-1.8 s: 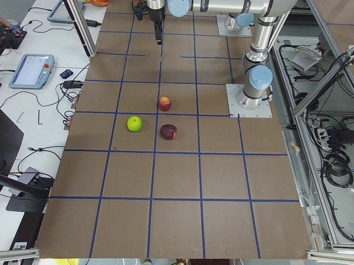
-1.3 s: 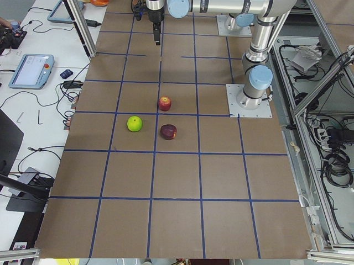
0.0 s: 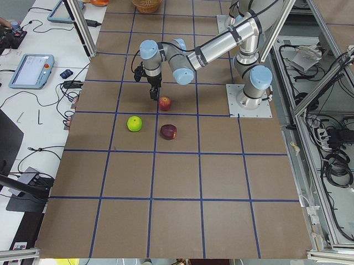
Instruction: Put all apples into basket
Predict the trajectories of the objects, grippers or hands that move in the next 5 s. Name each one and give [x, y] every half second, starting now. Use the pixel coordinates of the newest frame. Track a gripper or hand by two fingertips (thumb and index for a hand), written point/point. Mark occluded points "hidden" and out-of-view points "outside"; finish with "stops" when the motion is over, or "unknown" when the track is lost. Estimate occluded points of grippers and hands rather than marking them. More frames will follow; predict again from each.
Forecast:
red apple: [165, 103] [165, 103] [164, 101] [161, 90] [156, 62] [158, 54] [161, 52] [161, 52] hidden hidden hidden
person's hand: [9, 28]/[13, 27] [8, 27]/[11, 26] [8, 26]/[13, 25] [11, 25]/[20, 21] [7, 24]/[17, 21] [7, 22]/[17, 20] [9, 21]/[17, 20] [9, 22]/[16, 22] stops
robot's left gripper: [156, 101]/[160, 89] [162, 104]/[165, 92] [166, 107]/[169, 95] [161, 95]/[163, 86] [155, 62]/[157, 53] [161, 55]/[163, 47] [163, 55]/[163, 46] [151, 59]/[153, 49] [149, 82]/[153, 72] [161, 117]/[167, 105] [168, 134]/[173, 121]
robot's right gripper: outside outside outside outside outside outside outside outside [164, 20]/[167, 12] [160, 45]/[162, 37] [161, 54]/[162, 46]

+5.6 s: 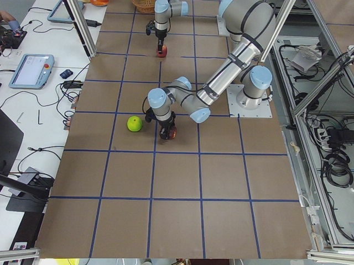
red apple: [161, 52] [154, 37] hidden hidden hidden hidden hidden hidden hidden hidden hidden
dark red apple: [168, 131] [161, 118] [159, 87] [158, 53] [162, 50] stops
green apple: [134, 124] [134, 124] [134, 124] [134, 124] [134, 124] [134, 124] [135, 124] [135, 124] [136, 123] [135, 118] [135, 113]
robot's left gripper: [168, 139]/[173, 126] [157, 118]/[163, 107] [153, 73]/[156, 63] [159, 55]/[161, 47] [165, 55]/[165, 46] [157, 53]/[157, 42] [142, 84]/[148, 74] [132, 117]/[139, 106] [133, 129]/[140, 118] [132, 132]/[139, 120] [130, 122]/[137, 112]
robot's right gripper: [159, 52]/[160, 46] [149, 35]/[152, 29] [143, 12]/[145, 6] outside outside outside outside [150, 21]/[150, 14] [158, 43]/[159, 36] [164, 53]/[164, 45] [165, 56]/[165, 49]

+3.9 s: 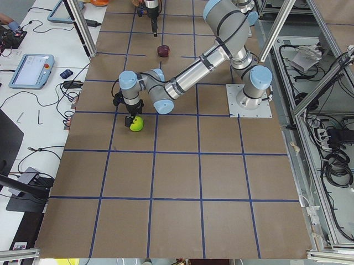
green apple: [136, 124] [135, 119] [135, 113] [134, 108] [145, 83] [157, 56] [160, 47] [158, 49] stops
robot's left gripper: [133, 129]/[140, 117] [132, 132]/[139, 120] [131, 125]/[138, 115] [138, 90]/[143, 80] [150, 62]/[152, 52] [159, 51]/[161, 42] [157, 50]/[158, 40] [144, 53]/[145, 42] [143, 60]/[146, 50] [149, 56]/[152, 45] [153, 50]/[156, 39]
robot's right gripper: [158, 42]/[158, 34] [164, 52]/[164, 45] [166, 56]/[165, 49] [157, 45]/[157, 39] [147, 14]/[148, 9] outside outside outside [153, 9]/[150, 5] [150, 31]/[150, 26] [151, 43]/[150, 35]

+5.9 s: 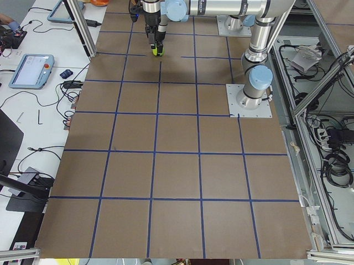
green apple: [158, 50] [154, 38] [151, 27] [149, 21] hidden hidden hidden [152, 1] stops
robot's left gripper: [154, 49]/[156, 38] [154, 49]/[156, 38] [155, 48]/[157, 38] [157, 47]/[159, 37] [162, 42]/[164, 31] [170, 47]/[171, 36] [172, 50]/[173, 39] [179, 54]/[178, 42] [173, 49]/[171, 37] [170, 41]/[170, 31] [166, 31]/[166, 19]
robot's right gripper: [158, 56]/[155, 48] [155, 53]/[153, 46] [148, 32]/[147, 26] [143, 5]/outside outside outside outside outside outside outside outside

